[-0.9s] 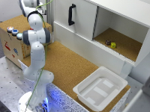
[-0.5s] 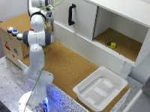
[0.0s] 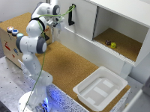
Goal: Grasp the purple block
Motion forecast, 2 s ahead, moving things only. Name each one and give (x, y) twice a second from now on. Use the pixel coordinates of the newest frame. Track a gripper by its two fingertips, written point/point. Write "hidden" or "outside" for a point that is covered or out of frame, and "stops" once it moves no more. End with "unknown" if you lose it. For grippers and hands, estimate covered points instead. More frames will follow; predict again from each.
white robot gripper: (59, 33)/(53, 30) (70, 46)/(64, 42) (81, 49)/(74, 44) (91, 50)/(85, 46) (99, 52)/(92, 47)

